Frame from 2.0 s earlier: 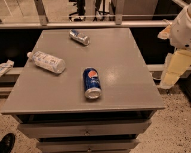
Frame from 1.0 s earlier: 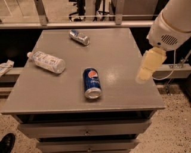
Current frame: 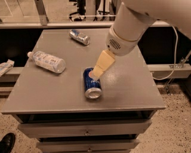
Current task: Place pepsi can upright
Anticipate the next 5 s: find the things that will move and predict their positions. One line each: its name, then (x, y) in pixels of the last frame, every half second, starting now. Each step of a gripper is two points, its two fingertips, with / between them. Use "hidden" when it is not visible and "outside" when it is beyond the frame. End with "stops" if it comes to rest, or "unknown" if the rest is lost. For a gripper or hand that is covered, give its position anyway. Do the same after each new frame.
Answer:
blue Pepsi can: (92, 83) (92, 83) (92, 83) (92, 83) (92, 83) (95, 82) (96, 79) (101, 69) (108, 62) (112, 55) (111, 47)
robot gripper: (93, 78)/(115, 48) (87, 79)/(115, 54) (80, 79)/(115, 60) (76, 80)/(115, 66) (76, 82)/(113, 71) (83, 83)/(107, 74) (86, 80)/(105, 73) (91, 70)/(110, 63) (96, 63)/(113, 55) (99, 54)/(113, 46) (98, 42)/(109, 33)

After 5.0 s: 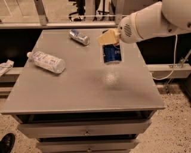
blue Pepsi can: (111, 47) (105, 43) (101, 41) (101, 40) (102, 37) (101, 41) (101, 45) (101, 44) (104, 47) (104, 51) (104, 55)
robot gripper: (98, 42)/(109, 33) (92, 38)/(102, 29) (88, 36)/(98, 27) (89, 36)/(98, 25) (91, 36)/(98, 20) (91, 40)/(99, 24) (91, 45)/(99, 29) (91, 43)/(98, 27) (95, 47)/(102, 30) (95, 51)/(101, 35) (95, 56)/(100, 39)

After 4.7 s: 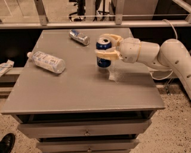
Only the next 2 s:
blue Pepsi can: (104, 52) (104, 56) (104, 60) stops
robot gripper: (95, 53)/(101, 36) (95, 57)/(100, 40) (96, 62)/(100, 44) (104, 71)/(108, 38) (119, 71)/(122, 32)

